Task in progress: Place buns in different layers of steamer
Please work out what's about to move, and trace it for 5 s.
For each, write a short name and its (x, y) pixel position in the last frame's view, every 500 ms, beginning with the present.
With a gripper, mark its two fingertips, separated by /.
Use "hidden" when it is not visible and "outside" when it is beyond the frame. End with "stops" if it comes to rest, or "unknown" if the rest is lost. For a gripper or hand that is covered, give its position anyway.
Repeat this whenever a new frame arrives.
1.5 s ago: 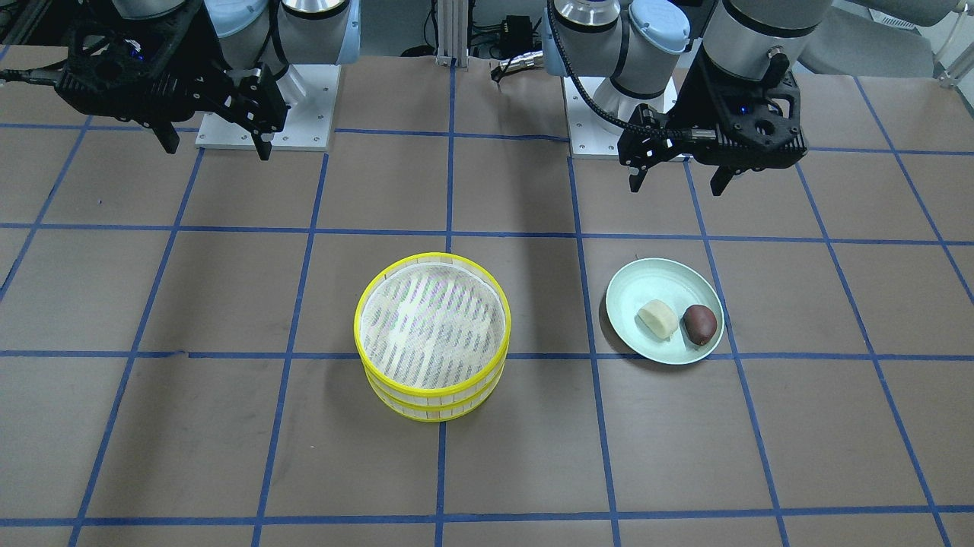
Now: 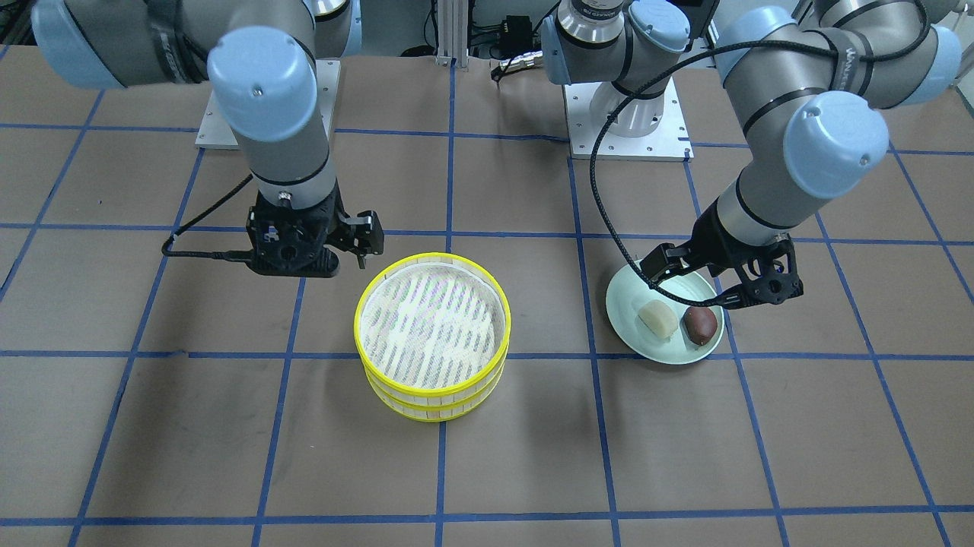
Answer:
yellow-rimmed steamer layer: (432, 327) (431, 327) (426, 326) (365, 314) (304, 302) (272, 296) (268, 296) (274, 296) (293, 296) (345, 306) (399, 316)
white bun: (657, 318) hidden hidden hidden (667, 327) (609, 335) (546, 343) hidden hidden hidden hidden
robot's left gripper: (707, 271)/(651, 282) (683, 291)/(633, 306) (665, 307)/(621, 321) (651, 323)/(637, 327) (673, 328)/(668, 330) (619, 330)/(615, 333) (505, 339)/(501, 341) (447, 321)/(436, 325) (471, 315)/(426, 329) (569, 327)/(513, 339) (717, 320)/(657, 321)
robot's right gripper: (360, 264)/(293, 261) (374, 312)/(323, 310) (359, 315)/(350, 315) (348, 303)/(342, 303) (234, 304)/(227, 305) (188, 312)/(182, 314) (188, 312)/(182, 313) (189, 311)/(183, 312) (213, 307)/(207, 308) (304, 298)/(298, 298) (352, 301)/(346, 300)

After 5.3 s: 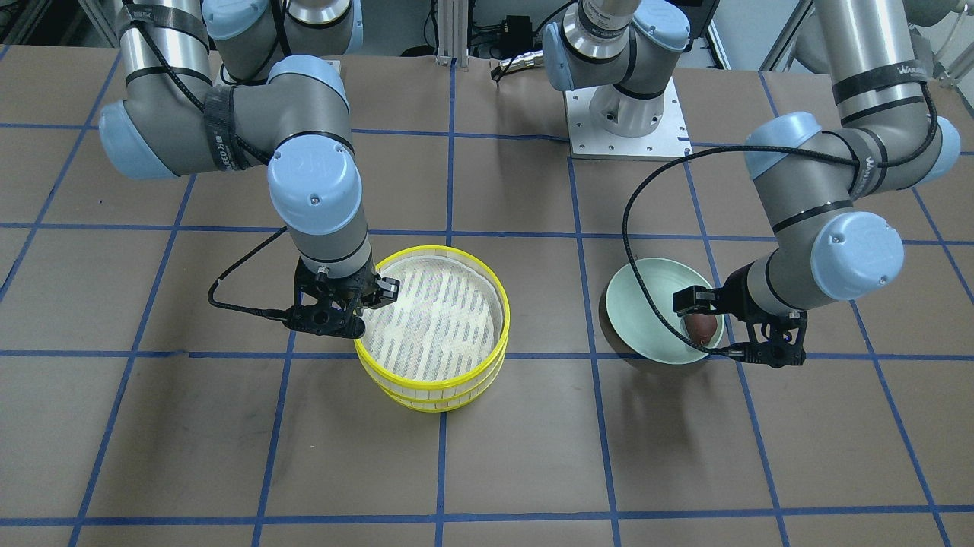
brown bun: (700, 324) (696, 325) (689, 325) (672, 324) (647, 322) (533, 301) (445, 291) (392, 298) (379, 299) stops
robot's left gripper: (735, 314)/(680, 311) (725, 317)/(676, 314) (701, 320)/(684, 319) (705, 325)/(697, 326) (651, 317)/(645, 318) (536, 298)/(530, 300) (442, 276)/(434, 278) (447, 272)/(407, 280) (498, 287)/(441, 293) (657, 286)/(590, 283) (763, 216)/(686, 214)
robot's right gripper: (358, 310)/(352, 309) (361, 313)/(355, 312) (365, 309)/(360, 308) (362, 309)/(357, 309) (365, 309)/(347, 307) (357, 265)/(286, 257) (333, 189)/(252, 182) (329, 176)/(247, 169) stops

